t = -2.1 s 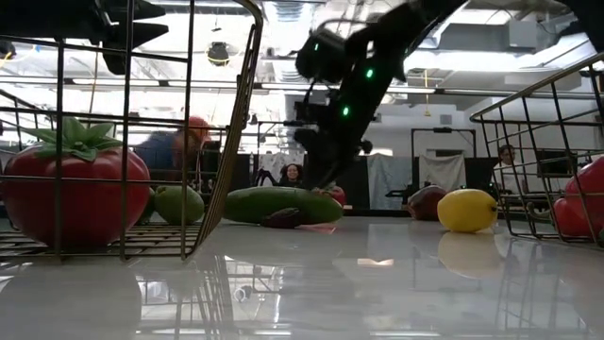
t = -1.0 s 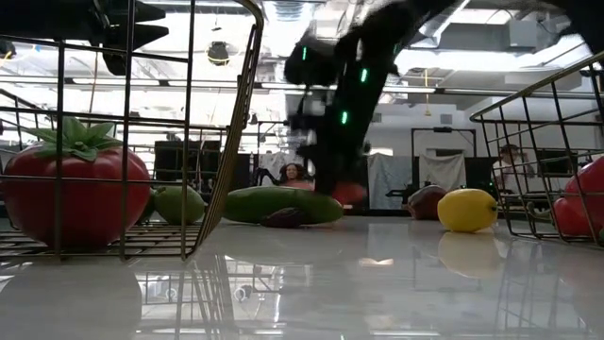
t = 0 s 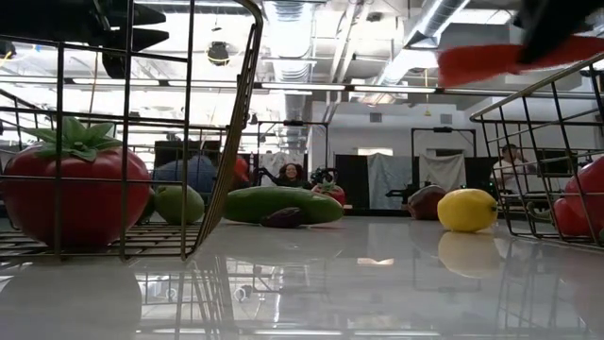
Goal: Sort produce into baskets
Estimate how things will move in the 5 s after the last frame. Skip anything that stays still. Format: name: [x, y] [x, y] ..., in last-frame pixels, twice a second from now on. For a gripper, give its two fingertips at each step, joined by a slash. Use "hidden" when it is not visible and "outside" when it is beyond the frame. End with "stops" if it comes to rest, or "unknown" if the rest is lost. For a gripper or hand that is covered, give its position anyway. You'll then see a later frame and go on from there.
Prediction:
orange carrot: [524, 58] [569, 180] stops
robot's left gripper: [169, 35]/[166, 21] [169, 38]/[167, 24] [169, 39]/[167, 25] [169, 42]/[167, 29] [169, 45]/[168, 32] stops
robot's right gripper: [510, 65]/[504, 72] [586, 102]/[575, 111] [473, 99]/[482, 106] [428, 159]/[433, 165] [448, 191]/[445, 188] [422, 168]/[415, 170] [404, 174]/[398, 174] [419, 173]/[405, 172] [462, 213]/[440, 201] [463, 223]/[448, 213] [441, 197]/[432, 192]

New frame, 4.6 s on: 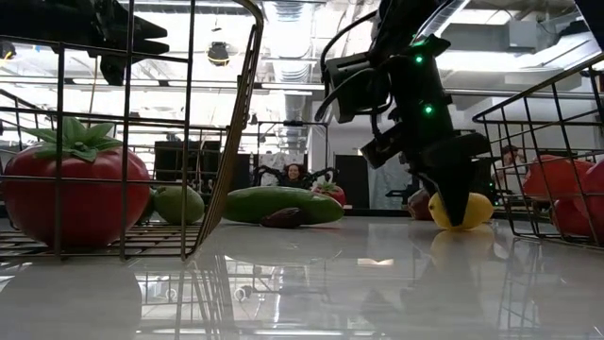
yellow lemon: [461, 211] hidden hidden hidden [176, 193] [152, 198] [134, 202] stops
green cucumber: [279, 206] [279, 206] [279, 206] [279, 206] [279, 206] [279, 206] [279, 206] [278, 206] [277, 206] [274, 207] [355, 167]
small purple eggplant: [284, 218] [284, 218] [284, 218] [284, 218] [284, 218] [284, 218] [284, 218] [281, 218] [276, 218] [233, 221] [223, 222]
red tomato: [76, 187] [76, 187] [76, 187] [76, 187] [76, 187] [89, 189] [98, 190] stops
wire basket: [104, 132] [104, 132] [104, 132] [104, 132] [104, 132] [114, 134] [122, 135] stops
robot's right gripper: [460, 222]/[448, 213] [430, 177]/[423, 174] [367, 83]/[363, 95] outside outside/[175, 30] [253, 117]/[266, 124] [281, 116]/[298, 124] [270, 194]/[289, 193] [279, 214]/[293, 210] [287, 213]/[294, 210] [319, 141]/[325, 140]

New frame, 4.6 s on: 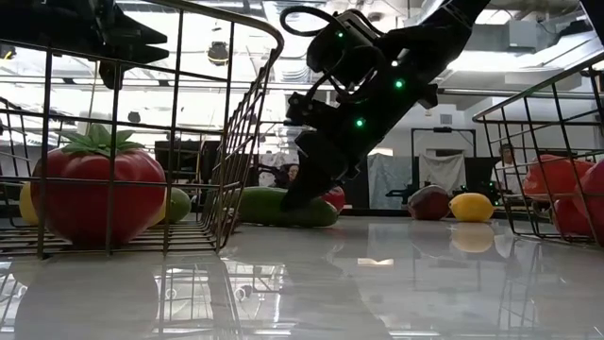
yellow lemon: [471, 208] [471, 208] [471, 208] [471, 208] [471, 208] [471, 208] [471, 208] [471, 208] [473, 208] [462, 178] [331, 93]
green cucumber: [274, 207] [375, 157] [477, 108] [560, 78] [566, 129] [569, 149] stops
robot's right gripper: [289, 212]/[296, 208] [339, 124]/[344, 124] [493, 8]/[479, 28] outside [527, 76]/[533, 83] [459, 126]/[470, 121] [464, 170]/[470, 168] [455, 190]/[465, 183] [478, 228]/[481, 215] [457, 189]/[465, 191] [303, 52]/[305, 88]

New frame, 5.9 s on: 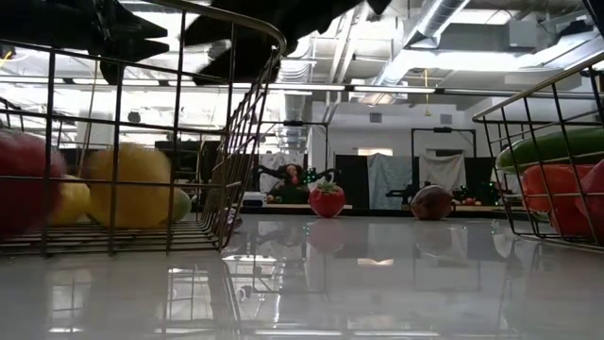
yellow lemon: [127, 187] [125, 202] [121, 201] stops
red tomato: [327, 199] [327, 199] [327, 199] [344, 201] [371, 201] [386, 201] [405, 201] [418, 202] [424, 202] [418, 203] [401, 202]
robot's right gripper: [180, 41]/[193, 81] [260, 128]/[276, 127] [303, 169]/[319, 166] [318, 202]/[334, 197] [336, 212]/[351, 207] [349, 195]/[358, 191] [384, 198]/[392, 193] [399, 195]/[408, 184] [412, 184]/[420, 170] [428, 206]/[433, 188] [400, 213]/[406, 198]

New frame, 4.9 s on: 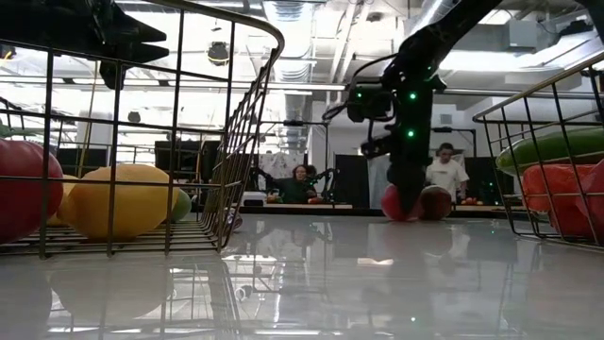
yellow lemon: [119, 201] [119, 201] [119, 201] [118, 200] [115, 194] [125, 198] [133, 202] stops
red tomato: [401, 202] hidden hidden hidden [188, 128] [175, 157] [164, 180] stops
dark red apple: [431, 203] [431, 203] [431, 203] [431, 203] [431, 203] [431, 203] [431, 203] [432, 203] [423, 194] [379, 149] [315, 47]
robot's right gripper: [406, 212]/[412, 195] [393, 211]/[397, 199] [325, 132]/[330, 132] outside outside/[219, 15] [361, 124]/[369, 114] [409, 178]/[427, 168] [419, 199]/[442, 189] [422, 212]/[442, 201] [391, 167]/[407, 170] outside/[287, 41]

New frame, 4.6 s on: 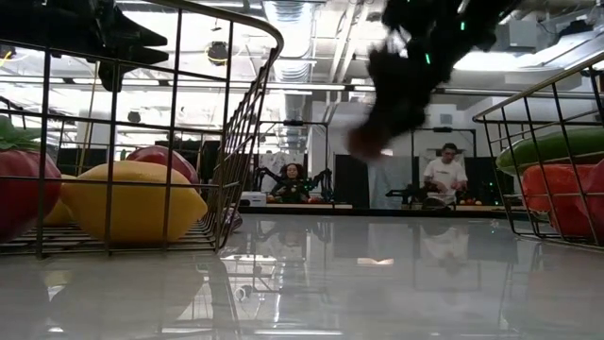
red tomato: [161, 180] [161, 180] [162, 180] [163, 180] [163, 180] [163, 180] [163, 180] [163, 180] [163, 180] [140, 182] [121, 185]
dark red apple: [370, 140] [302, 23] [262, 7] [230, 15] [213, 20] [212, 28] [214, 32] [210, 25] [205, 15] [171, 59] [129, 97]
robot's left gripper: [169, 56]/[168, 44] [169, 56]/[168, 43] [169, 57]/[168, 44] [169, 57]/[168, 44] [169, 57]/[168, 44] [169, 52]/[167, 38] [184, 23]/[179, 5] [191, 25]/[189, 6] outside [209, 13]/outside outside
robot's right gripper: [363, 139]/[378, 150] outside/[273, 28] outside outside/[213, 37] outside/[211, 43] [211, 19]/[222, 53] [207, 12]/[215, 45] [207, 25]/[221, 52] outside/[208, 28] outside/[208, 34] outside/[209, 13]

